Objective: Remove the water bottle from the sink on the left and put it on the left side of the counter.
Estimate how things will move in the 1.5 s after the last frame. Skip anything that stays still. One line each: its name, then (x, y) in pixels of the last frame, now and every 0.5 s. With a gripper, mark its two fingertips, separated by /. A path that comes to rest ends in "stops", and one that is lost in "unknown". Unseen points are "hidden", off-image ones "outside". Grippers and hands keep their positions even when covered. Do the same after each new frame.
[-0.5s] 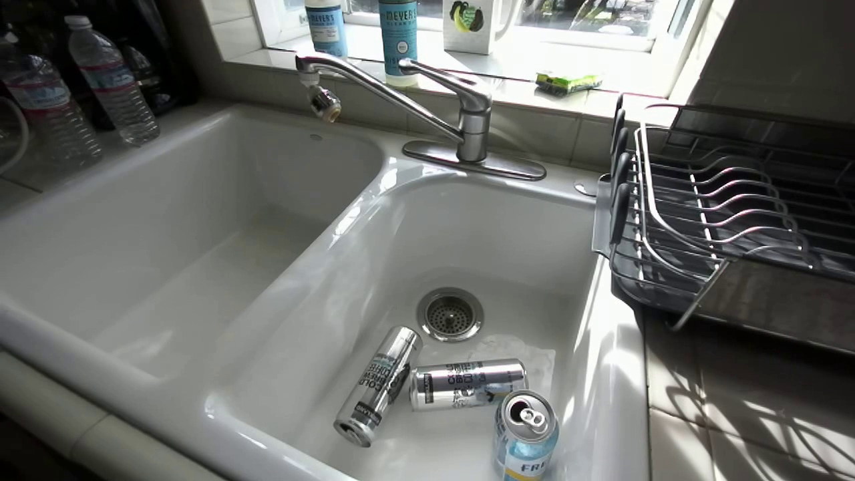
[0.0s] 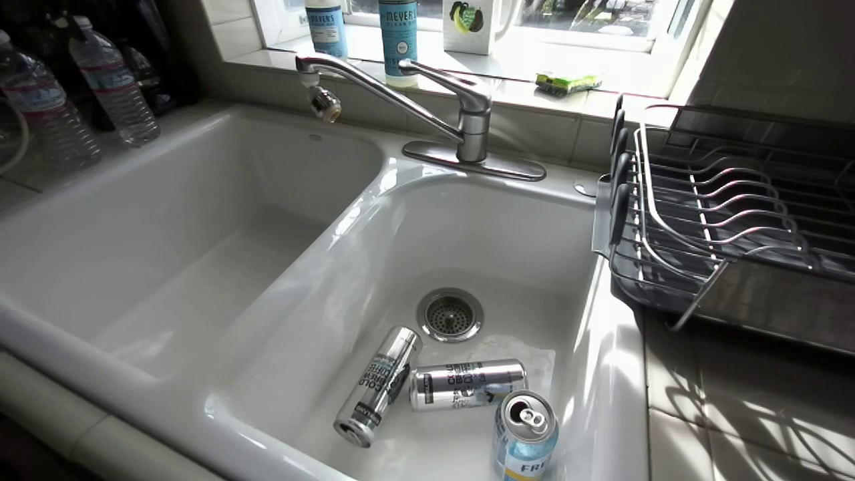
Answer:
gripper: outside/(83, 35) outside/(59, 7) outside outside

